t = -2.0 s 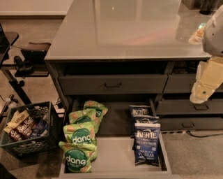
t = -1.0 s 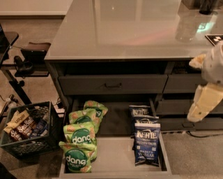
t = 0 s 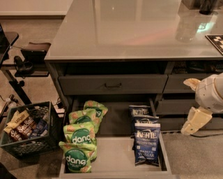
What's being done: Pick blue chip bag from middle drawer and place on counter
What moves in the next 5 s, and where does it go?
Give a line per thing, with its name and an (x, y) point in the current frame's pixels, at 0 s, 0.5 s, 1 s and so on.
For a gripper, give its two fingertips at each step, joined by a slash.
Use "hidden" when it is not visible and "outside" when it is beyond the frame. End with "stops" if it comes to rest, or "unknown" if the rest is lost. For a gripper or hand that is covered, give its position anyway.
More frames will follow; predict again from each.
robot gripper: (183, 133)/(184, 82) (174, 140)/(178, 94) (165, 144)/(172, 102) (157, 144)/(168, 106) (155, 143)/(169, 109) (149, 145)/(168, 115) (145, 145)/(167, 121) (141, 146)/(165, 123) (137, 147)/(162, 125) (134, 148)/(158, 126) (134, 145)/(154, 126)

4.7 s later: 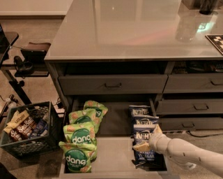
blue Kettle chip bag: (146, 145) (145, 148) (144, 149) stops
robot gripper: (133, 147)/(156, 125) (135, 144)/(153, 127) (137, 140)/(150, 129) (140, 137)/(147, 132) (141, 136)/(145, 133) (141, 137)/(146, 133) (140, 139)/(146, 134) (138, 143)/(148, 133) (136, 147)/(152, 132) (133, 152)/(157, 131) (133, 154)/(160, 132)

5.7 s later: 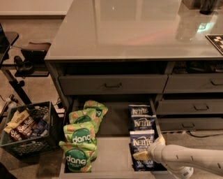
robot gripper: (133, 156)/(162, 136) (135, 156)/(162, 136) (138, 159)/(163, 135) (135, 159)/(161, 136) (133, 160)/(159, 137) (133, 160)/(158, 137) (133, 158)/(159, 135) (134, 156)/(160, 132) (134, 156)/(160, 131) (133, 156)/(157, 133) (132, 157)/(155, 134)

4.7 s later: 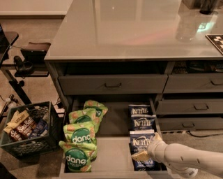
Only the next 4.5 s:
blue Kettle chip bag: (144, 150) (144, 150) (144, 150) (144, 151) (144, 151) (143, 152) (143, 152) (143, 152) (145, 151) (147, 141)
second blue Kettle chip bag: (142, 132) (142, 132) (142, 132) (142, 132) (142, 132) (140, 132) (138, 132) (135, 131) stops
robot gripper: (132, 157)/(156, 133) (132, 157)/(154, 134) (132, 157)/(154, 135) (132, 155)/(154, 136) (133, 154)/(154, 136) (136, 151)/(151, 139) (138, 149)/(146, 143) (140, 149)/(145, 143) (143, 147)/(147, 141) (147, 138)/(150, 131)

